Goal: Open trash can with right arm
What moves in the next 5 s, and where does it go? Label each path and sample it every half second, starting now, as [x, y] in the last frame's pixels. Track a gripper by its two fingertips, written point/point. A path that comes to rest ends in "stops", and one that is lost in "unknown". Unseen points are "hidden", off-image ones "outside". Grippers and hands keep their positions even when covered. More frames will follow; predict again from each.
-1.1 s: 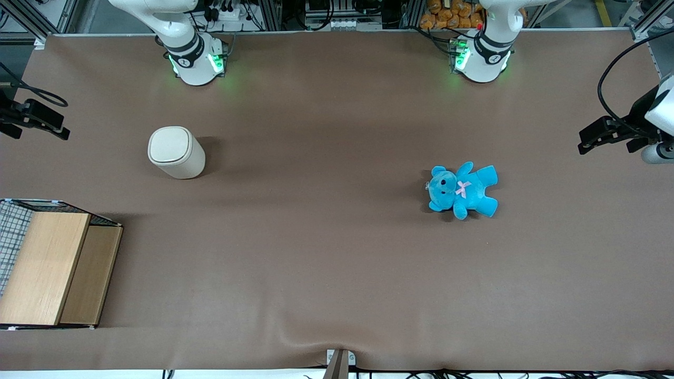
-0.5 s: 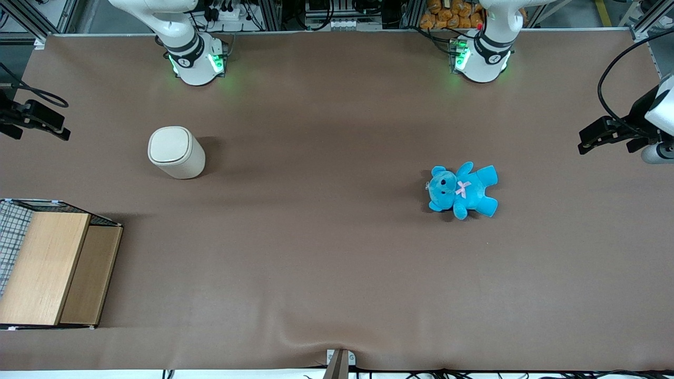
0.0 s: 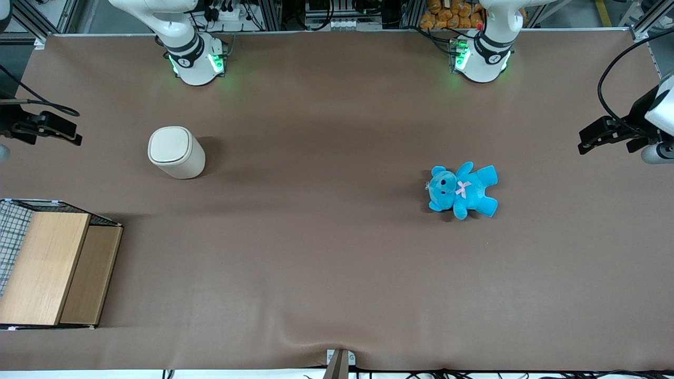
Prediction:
left gripper: [82, 137]/[80, 144] [104, 132]/[103, 138] [116, 132]/[115, 139] [130, 129]/[129, 135] [138, 131]/[137, 137] [146, 133]/[145, 139] [153, 136]/[153, 142] [157, 138]/[156, 145] [158, 142]/[157, 147] [155, 139]/[155, 144] [146, 133]/[146, 139]

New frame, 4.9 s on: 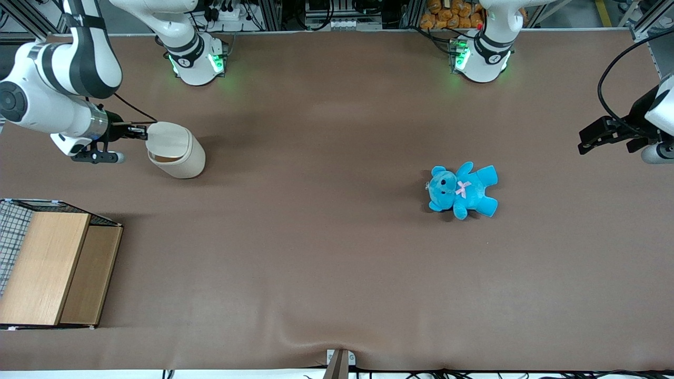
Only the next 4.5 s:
left gripper: [147, 134]/[147, 140] [136, 127]/[136, 133] [120, 127]/[119, 134] [104, 127]/[103, 135] [91, 130]/[90, 137] [70, 123]/[69, 131] [62, 122]/[60, 130] stops

